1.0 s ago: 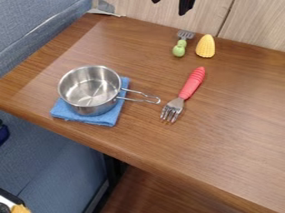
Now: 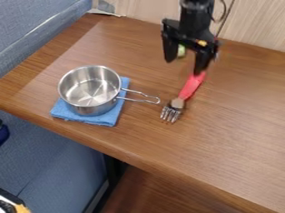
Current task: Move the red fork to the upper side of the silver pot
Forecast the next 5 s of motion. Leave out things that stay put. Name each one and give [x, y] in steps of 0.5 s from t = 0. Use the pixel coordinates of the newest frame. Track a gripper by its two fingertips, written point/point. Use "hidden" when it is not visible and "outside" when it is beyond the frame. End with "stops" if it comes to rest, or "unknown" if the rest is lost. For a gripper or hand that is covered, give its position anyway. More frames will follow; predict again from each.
red-handled fork: [184, 95] [184, 95] [183, 95] [185, 95] [191, 96] [199, 77] [181, 15] [154, 16] [145, 36] [145, 41] [144, 46]
black robot gripper: [169, 62]/[197, 75] [178, 78]/[206, 92] [185, 85]/[205, 93] [189, 86]/[204, 92] [194, 86]/[209, 92] [199, 67]/[216, 72] [181, 4]/[197, 7] [153, 9]/[168, 11] [144, 27]/[158, 30] [141, 33]/[159, 36] [139, 38]/[161, 42]

